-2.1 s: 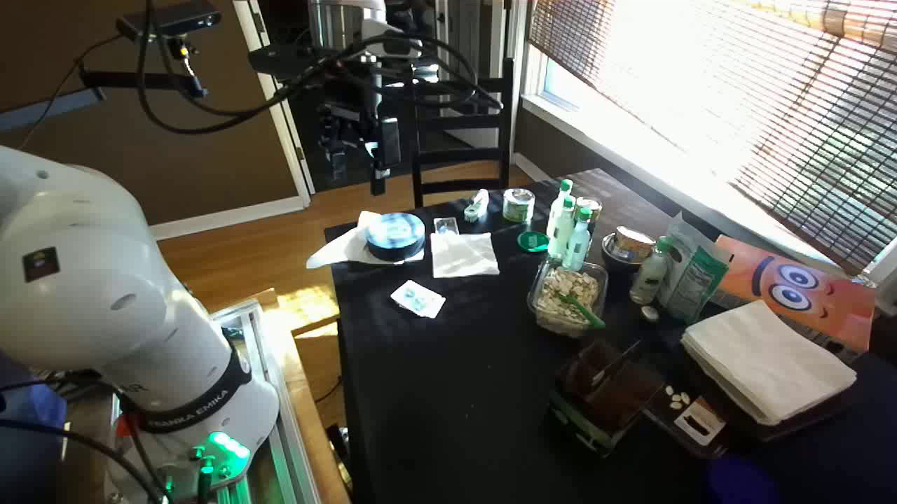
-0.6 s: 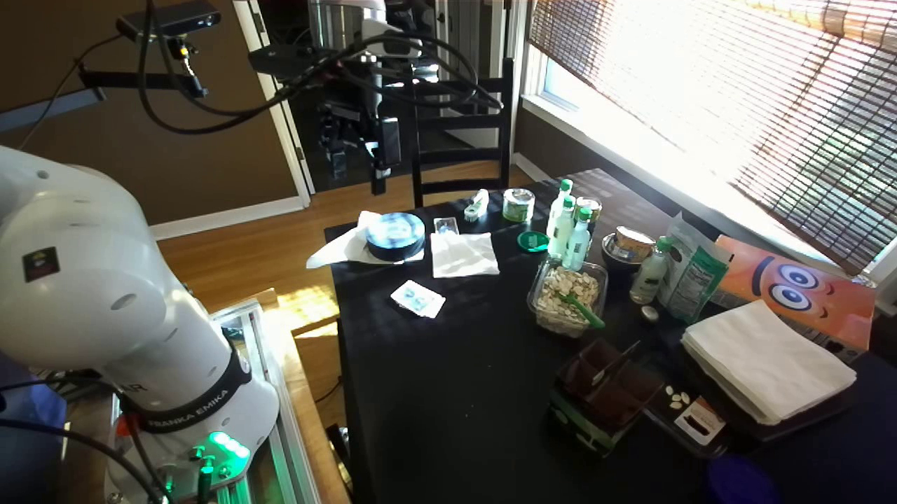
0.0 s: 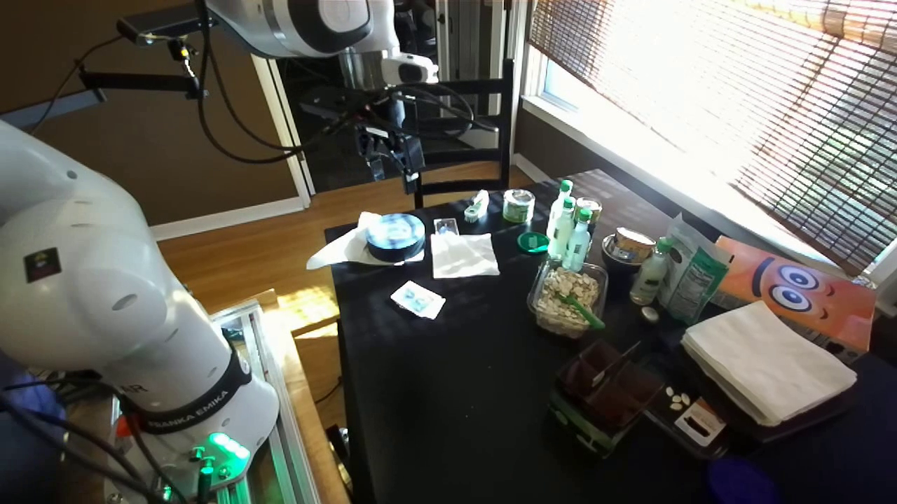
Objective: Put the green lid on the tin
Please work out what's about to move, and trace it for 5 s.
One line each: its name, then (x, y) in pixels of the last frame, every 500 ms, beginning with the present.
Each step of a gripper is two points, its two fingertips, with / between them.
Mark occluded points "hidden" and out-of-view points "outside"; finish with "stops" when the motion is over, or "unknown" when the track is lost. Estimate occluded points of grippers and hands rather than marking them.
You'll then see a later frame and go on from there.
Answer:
gripper: (412, 191)/(383, 179) (423, 195)/(395, 181) (433, 195)/(417, 175) (476, 199)/(474, 174) (493, 211)/(495, 186) (502, 228)/(511, 204) (522, 242)/(530, 218) (532, 252)/(540, 232) (536, 252)/(539, 244) (538, 248)/(538, 246) (521, 230)/(521, 229)

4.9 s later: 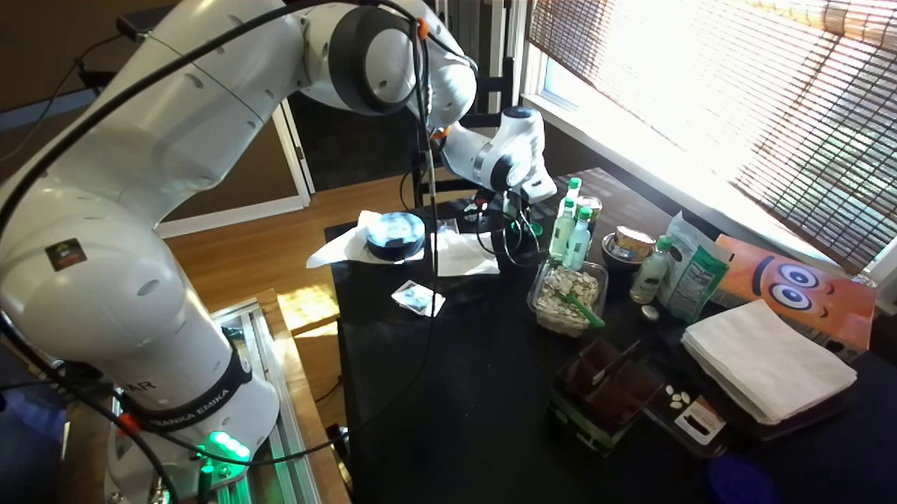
green lid: (527, 228) (520, 210) (518, 197) (515, 189) (511, 184) (508, 178) (512, 178) (514, 179) (517, 192) stops
gripper: (524, 235)/(525, 234) (521, 215)/(521, 214) (519, 201)/(519, 200) (505, 178)/(505, 177) (505, 181)/(505, 180) (504, 180)/(504, 179) (511, 179)/(511, 178) (510, 181)/(511, 179) (515, 194)/(516, 192) stops

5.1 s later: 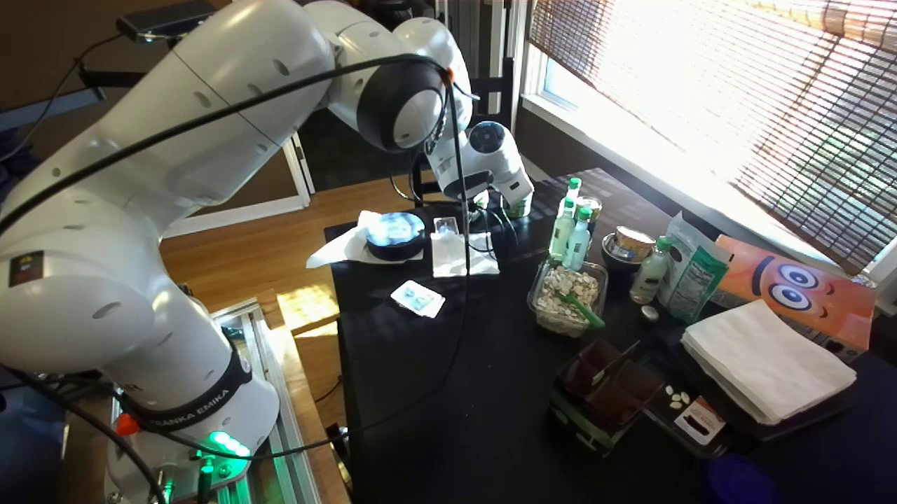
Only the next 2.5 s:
gripper: (514, 197)/(514, 196) (515, 198)/(515, 197) (515, 199)/(515, 197) (514, 201)/(515, 196) (512, 208)/(514, 188) (500, 200)/(499, 170)

